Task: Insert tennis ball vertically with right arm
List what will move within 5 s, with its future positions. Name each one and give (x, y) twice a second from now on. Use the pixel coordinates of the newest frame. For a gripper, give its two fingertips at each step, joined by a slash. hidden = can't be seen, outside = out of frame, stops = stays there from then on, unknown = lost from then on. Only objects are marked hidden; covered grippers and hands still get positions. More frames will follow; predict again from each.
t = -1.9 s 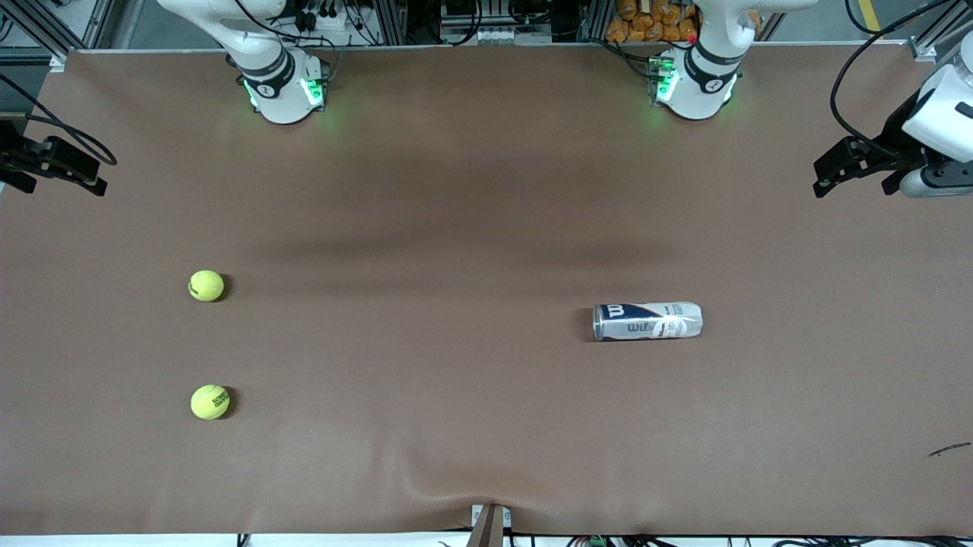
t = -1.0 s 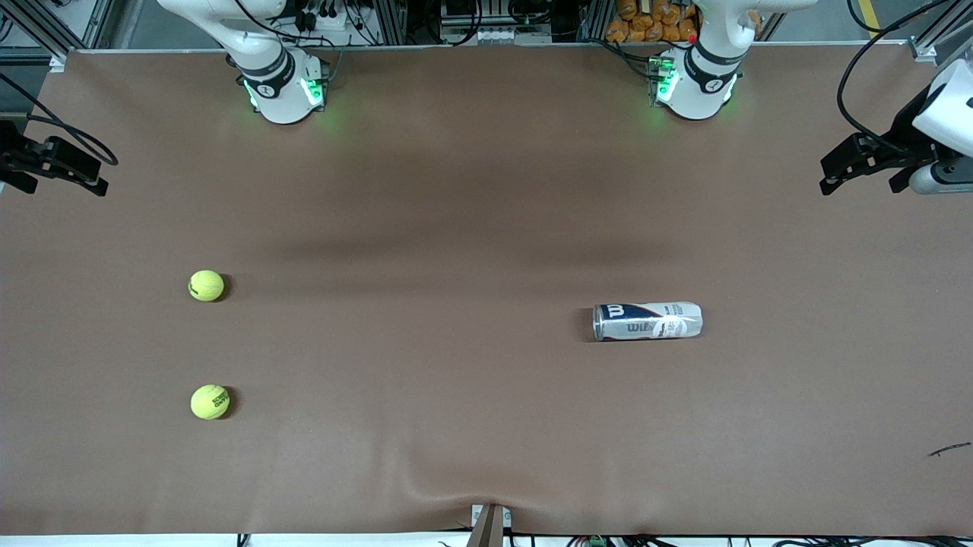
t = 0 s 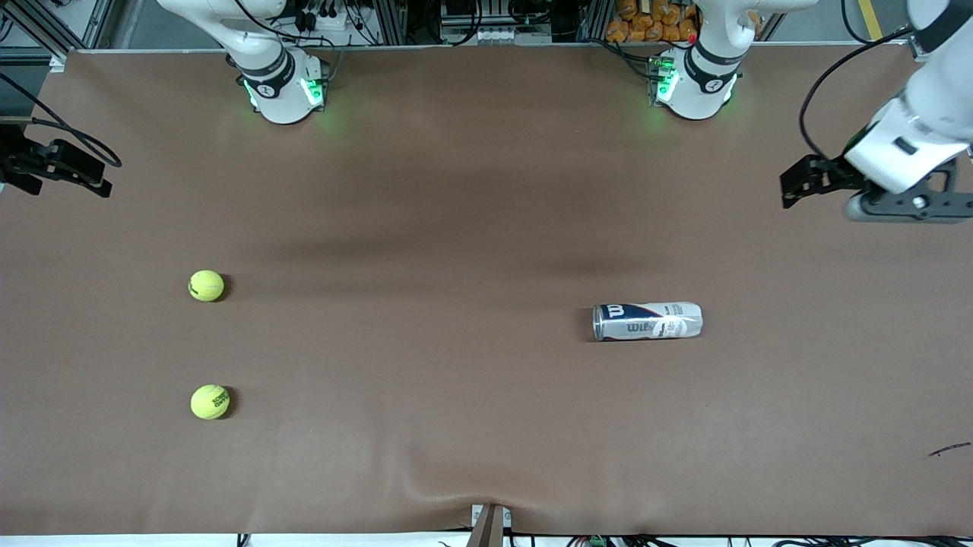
robot's left gripper: (786, 204)/(849, 206) (749, 217)/(811, 223) (690, 244)/(744, 260) (678, 261)/(720, 287) (670, 277)/(696, 313) (663, 288)/(679, 325) (662, 292)/(675, 329) (658, 295)/(668, 331) (654, 300)/(663, 337) (649, 303)/(656, 339) (649, 309)/(655, 341)
robot's right gripper: (43, 189)/(108, 192) (45, 192)/(109, 194) (53, 199)/(115, 201) (61, 207)/(123, 209) (79, 222)/(138, 224) (106, 239)/(160, 241) (146, 259)/(193, 262) (146, 281)/(187, 281) (168, 288)/(208, 285) (182, 291)/(220, 285) (186, 290)/(223, 283)

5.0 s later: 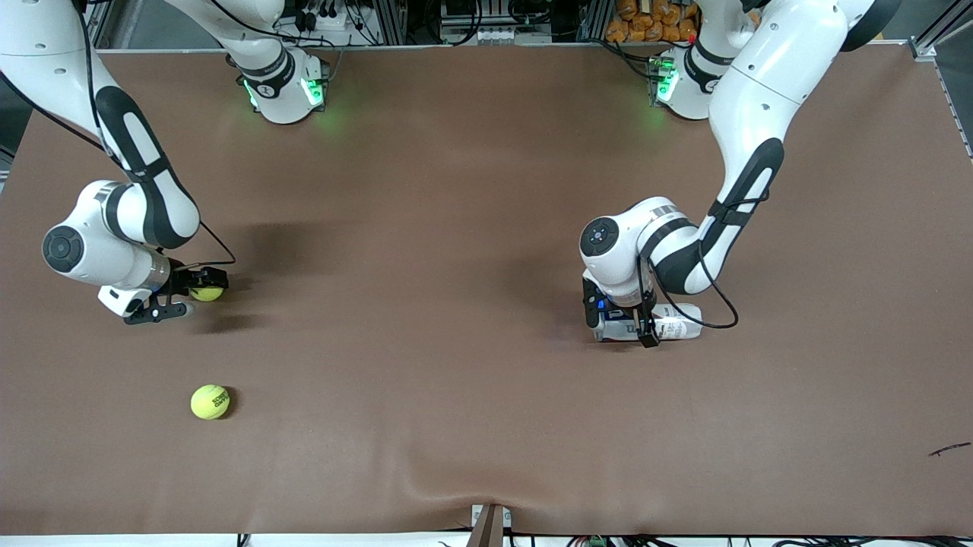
yellow tennis ball: (205, 286) (205, 286) (195, 283) (185, 281) (210, 280) (275, 263) (328, 262) (366, 282) (392, 290) (410, 298) (427, 308)
white and blue tennis ball can: (648, 321) (611, 325) (541, 320) (471, 315) (404, 290) (401, 287) (411, 296) (424, 307) stops
robot's left gripper: (649, 309)/(655, 341) (611, 314)/(616, 346) (533, 314)/(540, 346) (470, 307)/(479, 338) (402, 285)/(414, 316) (392, 282)/(407, 313) (402, 289)/(417, 319) (419, 302)/(435, 332) stops
robot's right gripper: (186, 290)/(223, 283) (193, 291)/(219, 285) (179, 291)/(206, 284) (175, 286)/(200, 281) (198, 282)/(226, 282) (263, 262)/(293, 271) (317, 256)/(344, 272) (352, 277)/(377, 295) (383, 283)/(407, 303) (388, 289)/(411, 311) (388, 283)/(419, 312)

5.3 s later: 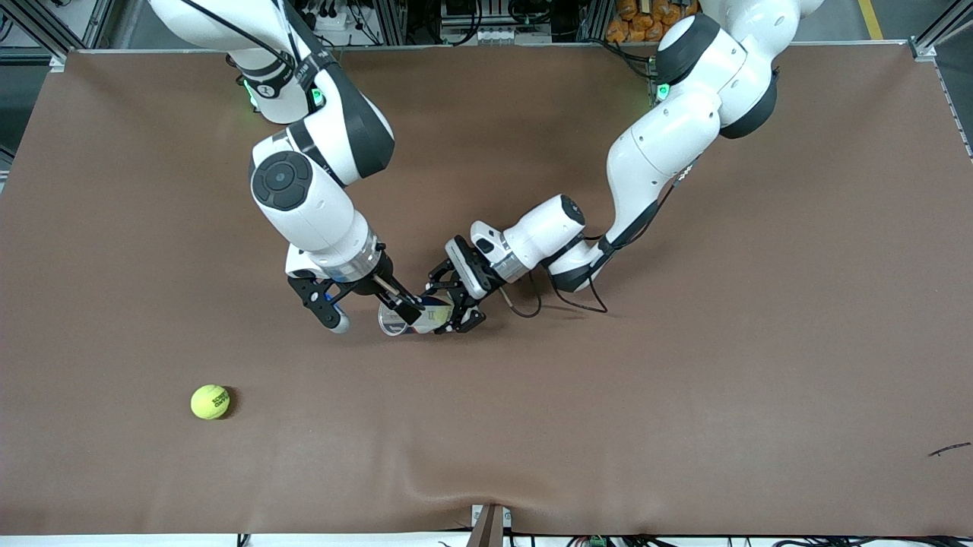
yellow tennis ball: (210, 401) (210, 401) (210, 401) (210, 401) (210, 401) (210, 401) (210, 401) (239, 379) (280, 349) (321, 319) (352, 308)
robot's right gripper: (383, 288)/(413, 318) (335, 305)/(371, 331) (221, 340)/(264, 354) (203, 372)/(245, 372) (184, 394)/(227, 383) (186, 402)/(229, 388) (189, 406)/(231, 393) (195, 411)/(225, 402) (222, 400)/(252, 395) (294, 323)/(326, 330) (349, 290)/(379, 303)

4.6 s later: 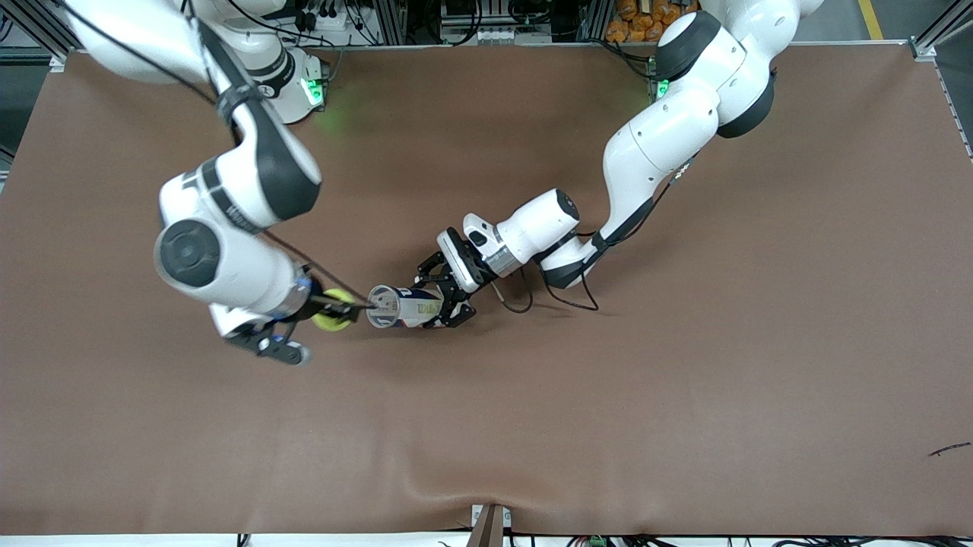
yellow tennis ball: (429, 307) (429, 308) (429, 309) (431, 311) (432, 313) (435, 315) (441, 318) (448, 321) stops
yellow tennis ball: (333, 310) (359, 308) (383, 306) (394, 307) (402, 309) (408, 310) (421, 310) (431, 311) (443, 307) stops
white and blue tennis ball can: (407, 307) (408, 307) (409, 307) (412, 308) (414, 309) (418, 310) (426, 311) (435, 311) (443, 308) stops
robot's left gripper: (407, 295)/(423, 326) (407, 295)/(423, 326) (408, 295)/(423, 327) (408, 296)/(423, 327) (408, 296)/(424, 327) (411, 299)/(427, 331) (418, 302)/(433, 333) (426, 301)/(441, 333) (428, 294)/(445, 331) (454, 294)/(472, 330) (468, 292)/(487, 328)
robot's right gripper: (321, 305)/(352, 314) (353, 291)/(383, 305) (371, 296)/(399, 310) (370, 290)/(410, 311) (388, 286)/(427, 308) (379, 293)/(417, 317) (372, 293)/(411, 318) (355, 294)/(399, 312) (287, 315)/(336, 323) (218, 320)/(271, 319) (164, 306)/(220, 294)

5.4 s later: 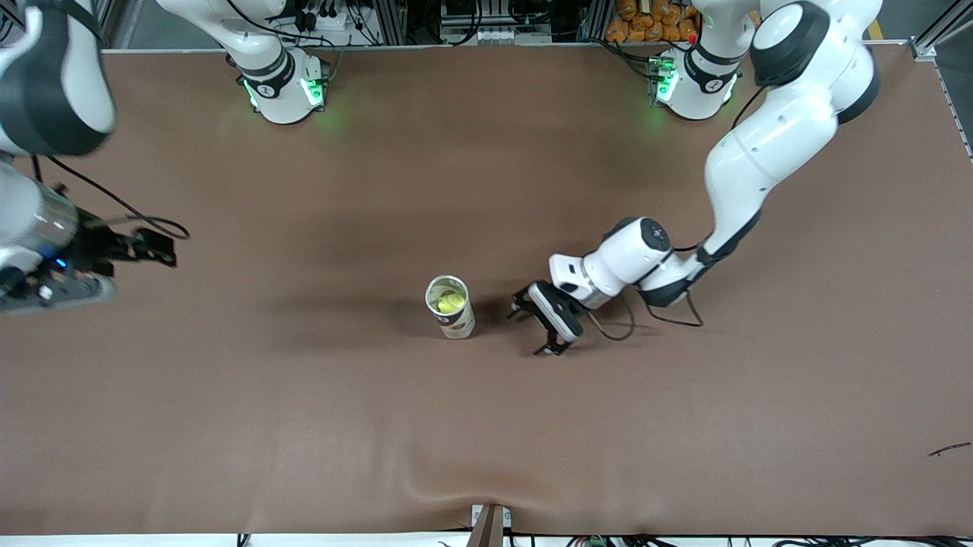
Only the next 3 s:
robot's left gripper: (510, 320)/(535, 353) (557, 361)/(593, 388) (634, 374)/(678, 396) (687, 332)/(742, 344) (811, 283)/(879, 280) (860, 254)/(928, 242) (868, 230)/(932, 215)
robot's right gripper: (115, 270)/(172, 261) (69, 206)/(126, 203) (64, 189)/(122, 189) (56, 184)/(115, 185) (42, 188)/(103, 190) (36, 189)/(97, 192) (33, 188)/(94, 191)

